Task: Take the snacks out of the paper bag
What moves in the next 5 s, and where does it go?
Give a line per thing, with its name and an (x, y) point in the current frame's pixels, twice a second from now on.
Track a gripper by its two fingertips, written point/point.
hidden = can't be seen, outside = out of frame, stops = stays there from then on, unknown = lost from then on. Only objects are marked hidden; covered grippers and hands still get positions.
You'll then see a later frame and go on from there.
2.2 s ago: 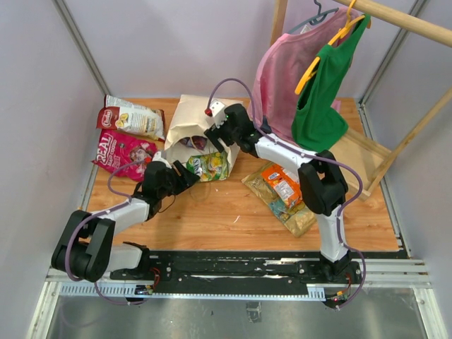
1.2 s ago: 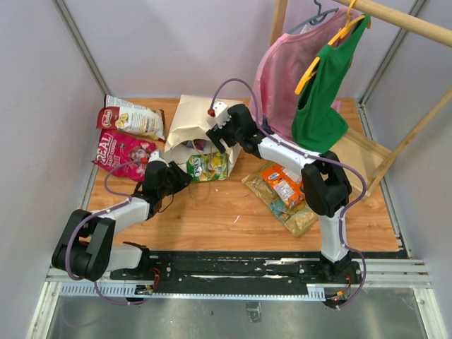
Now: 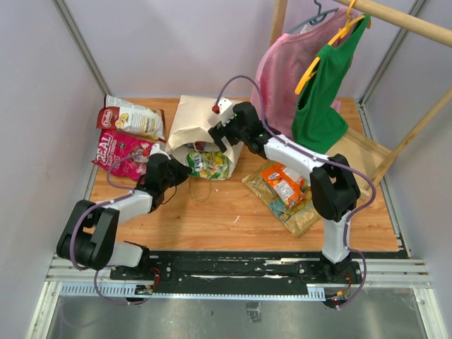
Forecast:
green candy packet: (208, 165) (197, 162) (189, 167) (186, 163) (199, 158) (225, 152) (250, 146) (271, 149) (273, 148) (274, 150) (270, 147)
robot's left gripper: (190, 168)/(191, 168) (185, 152)/(185, 152) (178, 156)/(178, 156) (168, 152)/(168, 152) (183, 140)/(184, 140) (220, 127)/(220, 127) (255, 125)/(255, 125) (276, 125)/(276, 125) (285, 132)/(285, 132) (284, 131)/(284, 131) (273, 121)/(273, 121)
robot's right gripper: (215, 141)/(232, 126) (226, 131)/(244, 115) (244, 142)/(263, 127) (246, 144)/(266, 130) (251, 144)/(272, 130) (266, 142)/(289, 131) (288, 136)/(315, 130) (295, 135)/(322, 131) stops

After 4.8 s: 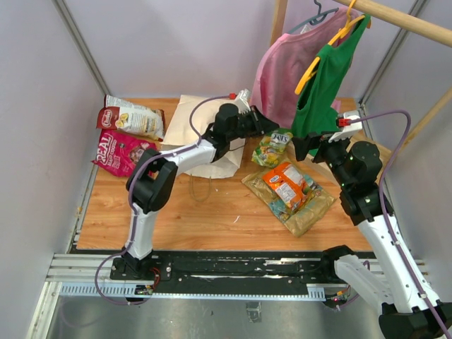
robot's left gripper: (278, 126)/(278, 126) (262, 120)/(264, 120) (241, 112)/(262, 114) (174, 133)/(197, 129) (170, 173)/(189, 165) (182, 165)/(193, 161) (192, 175)/(202, 171) (196, 159)/(202, 155) (193, 149)/(198, 144) (190, 141)/(195, 136) (182, 160)/(193, 151)
robot's right gripper: (294, 137)/(321, 132) (294, 137)/(321, 132) (292, 137)/(319, 132) (287, 138)/(312, 133) (283, 139)/(308, 134) (286, 139)/(311, 132) (280, 138)/(304, 132) (283, 137)/(307, 131) stops

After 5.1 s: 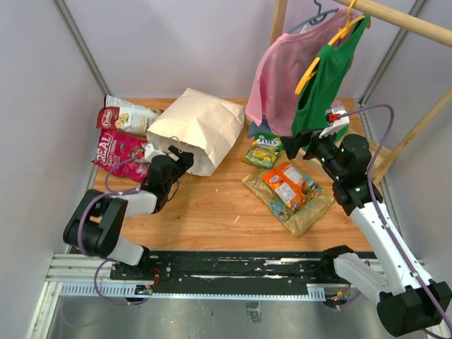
purple candy packet: hidden hidden hidden hidden hidden hidden hidden (173, 153) (169, 161) (163, 172) (157, 176)
robot's left gripper: (178, 164)/(191, 153) (177, 167)/(183, 161) (181, 166)/(181, 166) (186, 153)/(187, 153) (183, 146)/(184, 143) (184, 142)/(187, 136) (186, 140)/(186, 139) (177, 151)/(177, 151) (168, 162)/(168, 162) (153, 162)/(153, 162) (146, 164)/(146, 164)

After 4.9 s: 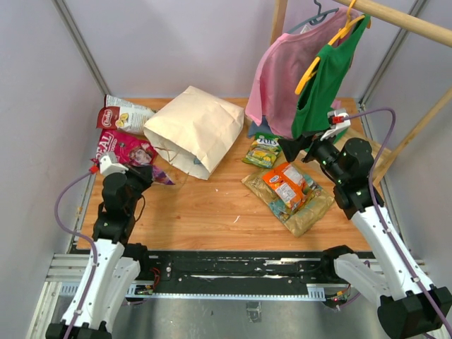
purple candy packet: (157, 175) (154, 180) (168, 180) (202, 187) (247, 187) (268, 182) hidden (309, 179) (324, 194) (324, 205) (324, 206)
robot's left gripper: (149, 165)/(149, 165) (146, 170)/(146, 170) (156, 167)/(156, 167) (201, 180)/(201, 180) (246, 185)/(246, 185) (284, 167)/(284, 167) (308, 166)/(308, 166) (322, 194)/(322, 195) (329, 208)/(329, 208) (321, 194)/(333, 215) (216, 145)/(236, 152)
robot's right gripper: (279, 139)/(302, 132) (278, 138)/(300, 132) (275, 138)/(296, 132) (275, 138)/(295, 132) (280, 138)/(302, 133) (302, 141)/(328, 136) (318, 143)/(348, 141) (323, 144)/(353, 142) (329, 146)/(360, 145) (333, 145)/(365, 146) (328, 142)/(359, 142)

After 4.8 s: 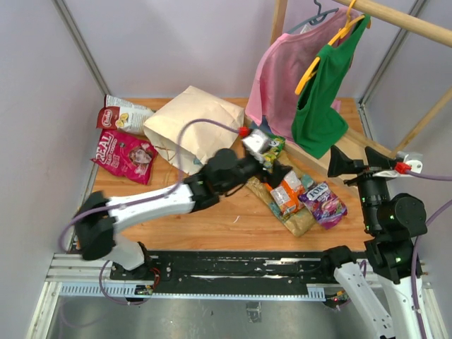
robot's left gripper: (272, 149)/(293, 167) (189, 179)/(202, 174) (202, 187)/(204, 183) (202, 174)/(203, 171) (198, 166)/(200, 162) (201, 170)/(203, 165) (204, 163)/(206, 159) (204, 164)/(205, 162) (200, 158)/(200, 158) (188, 170)/(193, 166) (200, 166)/(204, 161)
robot's right gripper: (333, 144)/(365, 145) (320, 140)/(350, 140) (320, 139)/(349, 139) (319, 139)/(348, 138) (317, 138)/(346, 137) (315, 138)/(344, 137) stops

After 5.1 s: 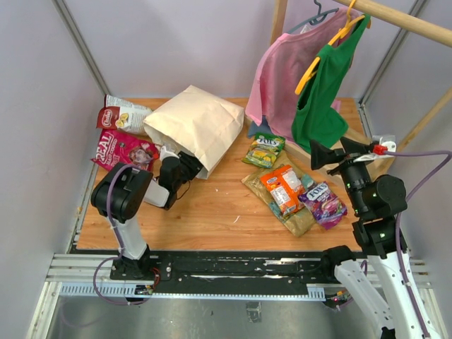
robot's left gripper: (201, 163)/(205, 159) (204, 164)/(207, 159) (207, 158)/(207, 157) (195, 158)/(195, 158) (188, 168)/(193, 161) (199, 161)/(202, 156) (201, 158)/(205, 153) (202, 156)/(203, 154) (200, 157)/(200, 157) (193, 160)/(196, 156) (197, 152)/(202, 143)

